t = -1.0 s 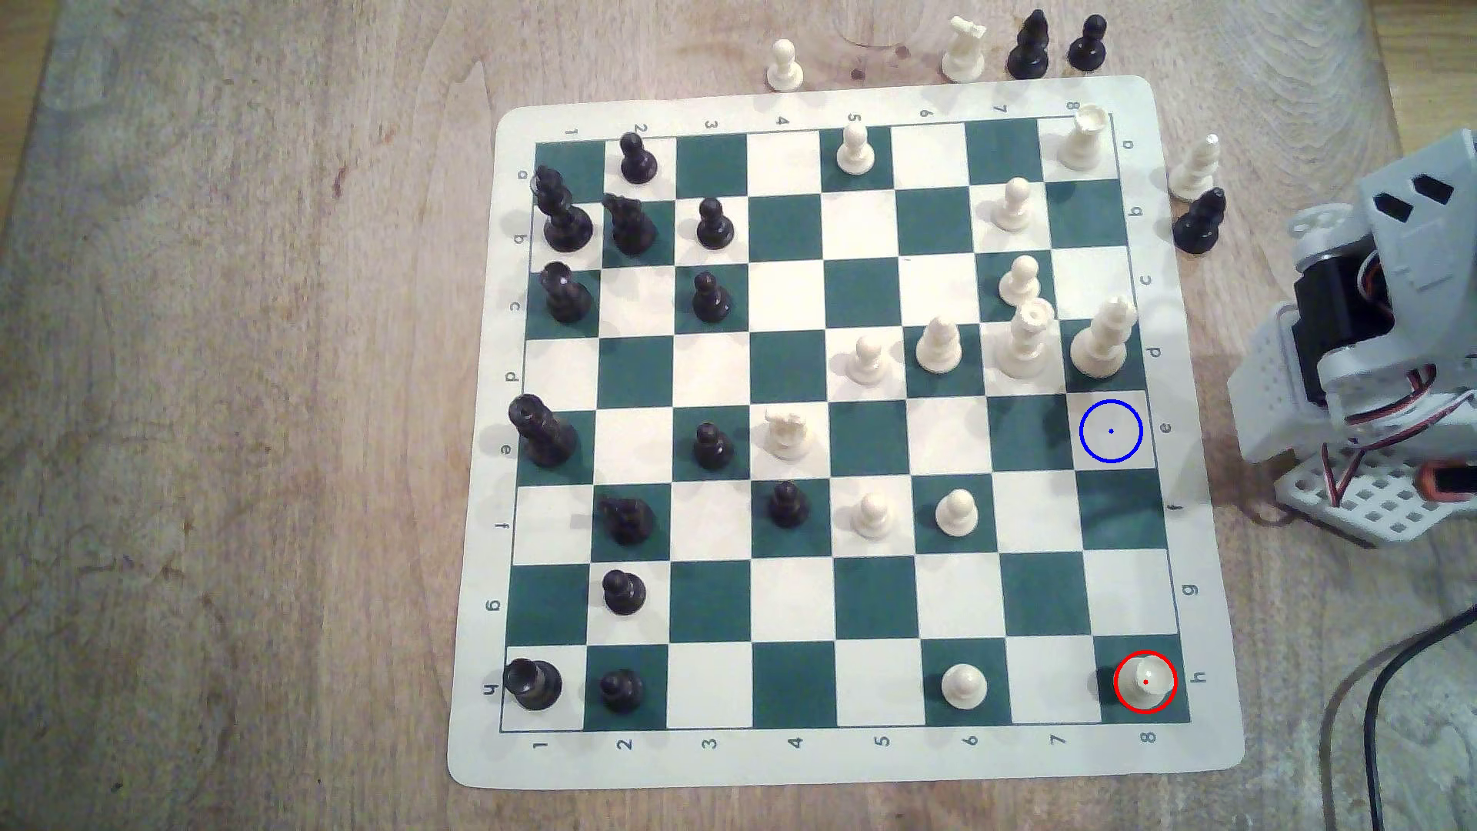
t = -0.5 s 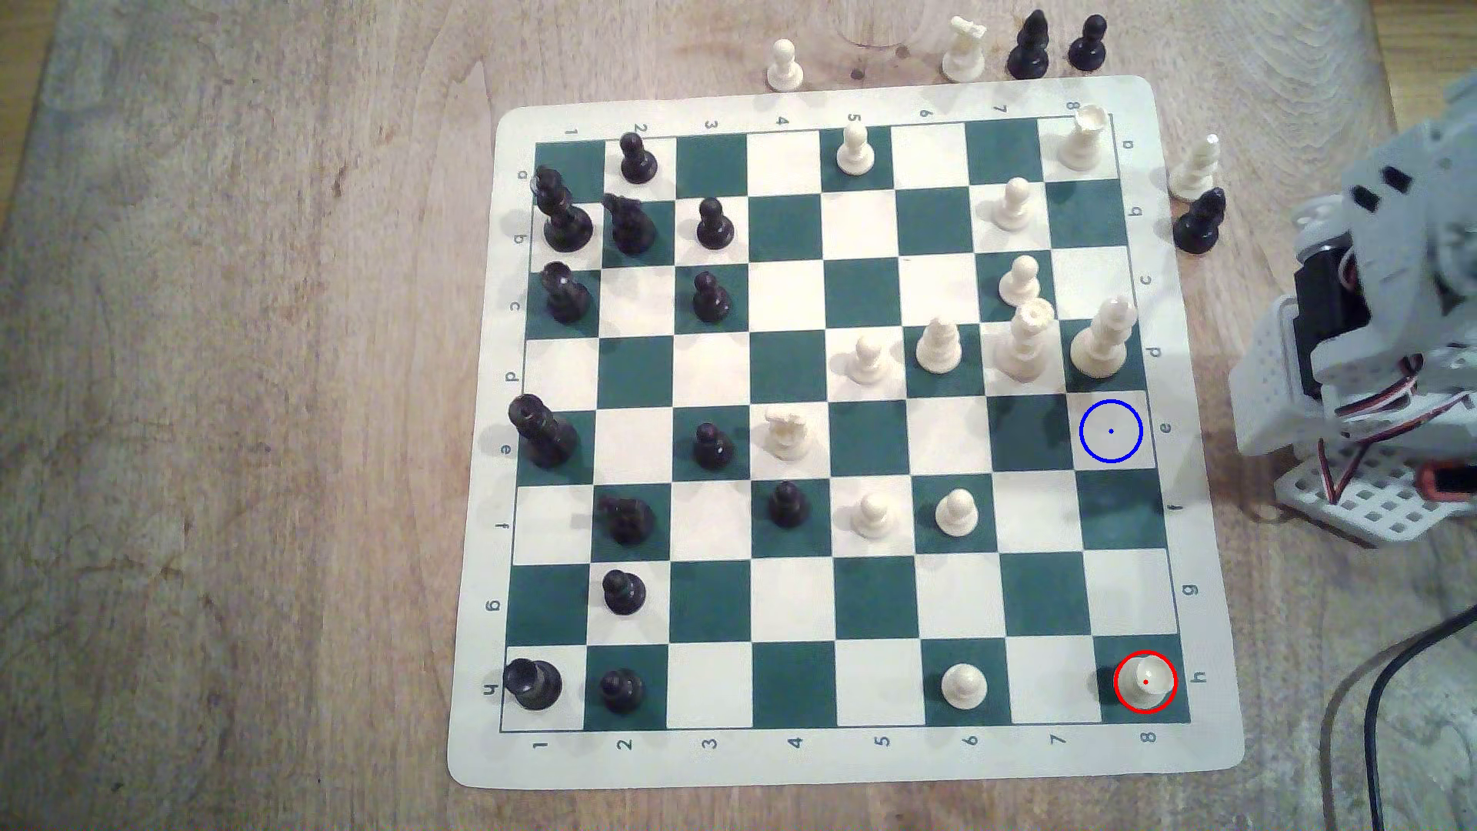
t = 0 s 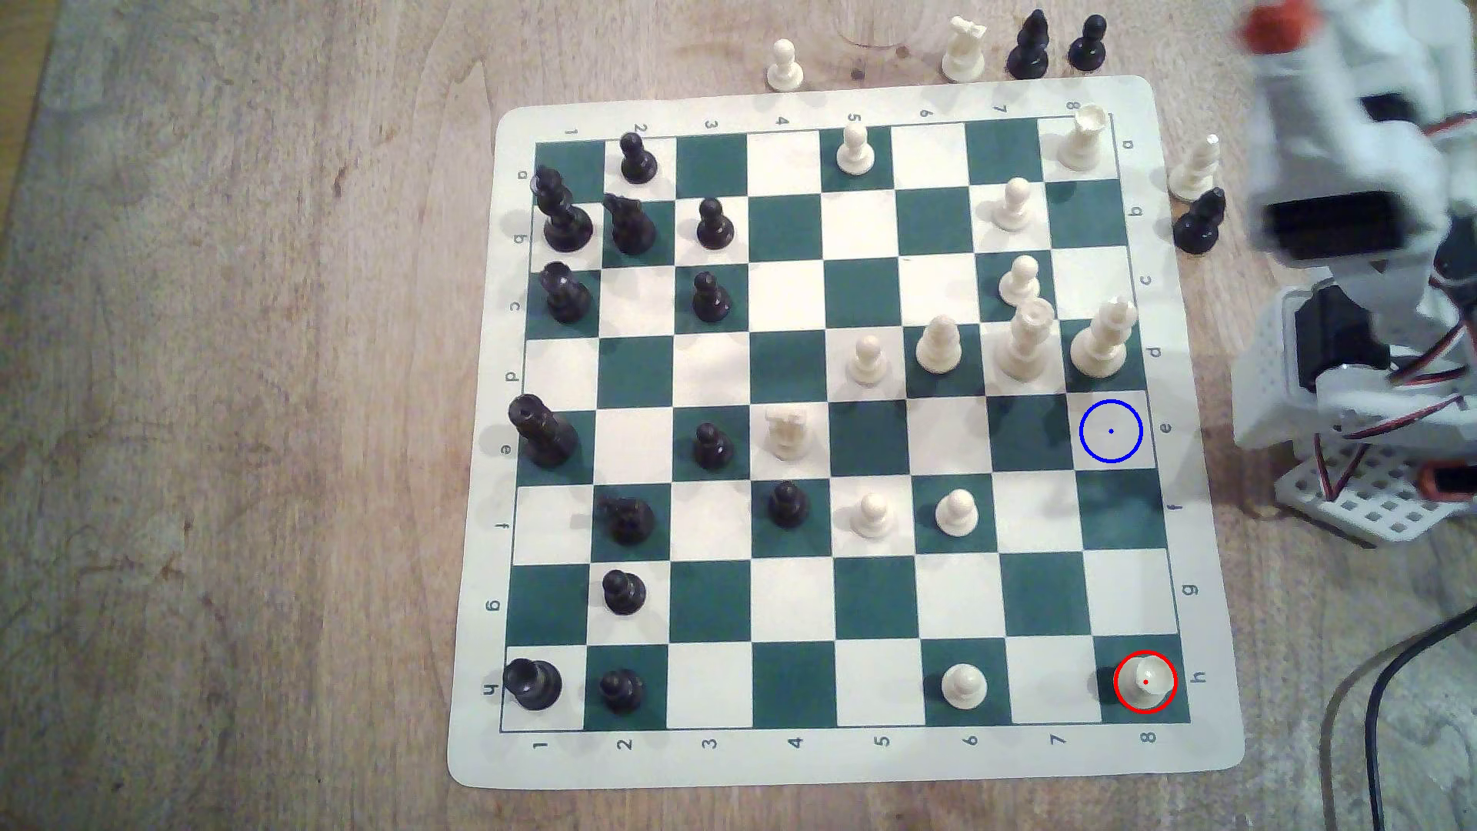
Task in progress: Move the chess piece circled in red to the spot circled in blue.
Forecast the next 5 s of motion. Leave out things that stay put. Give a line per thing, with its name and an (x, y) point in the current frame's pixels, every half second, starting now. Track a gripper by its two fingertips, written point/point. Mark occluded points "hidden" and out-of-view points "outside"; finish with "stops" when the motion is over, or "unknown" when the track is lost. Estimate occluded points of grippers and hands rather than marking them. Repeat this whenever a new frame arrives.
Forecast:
gripper: outside (985, 261)/(980, 239) (1118, 469)/(1080, 426) (1198, 530)/(1150, 496) (1196, 586)/(1154, 559) (1181, 619)/(1143, 594) (1177, 635)/(1142, 612) (1182, 636)/(1162, 623) (1183, 603)/(1164, 589) (1176, 496)/(1159, 481) (1157, 419)/(1144, 403)

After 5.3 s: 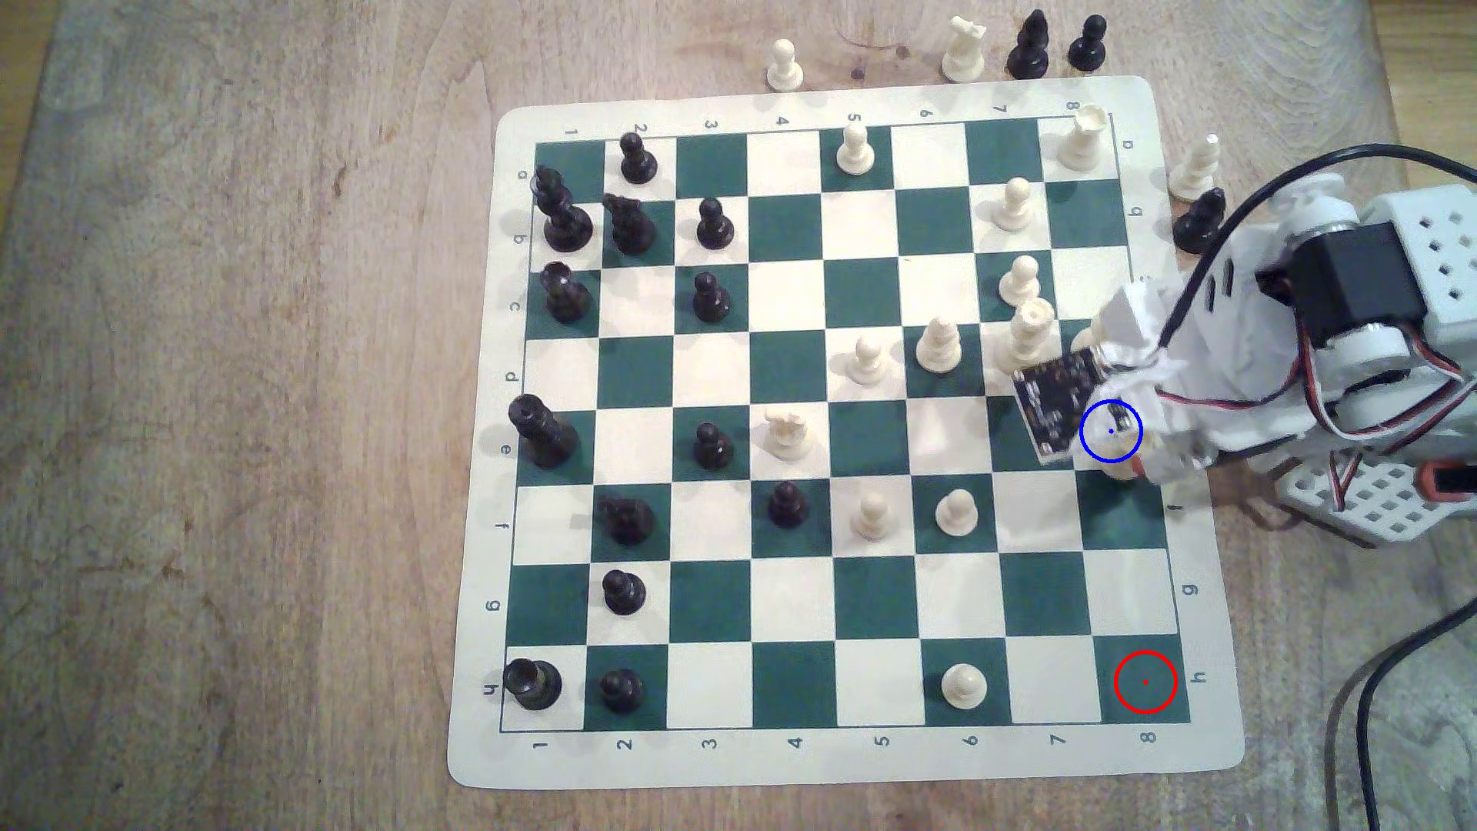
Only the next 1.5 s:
gripper: (1143, 401)/(1132, 384) (1127, 380)/(1117, 362) (1138, 377)/(1129, 360) (1125, 376)/(1116, 358)

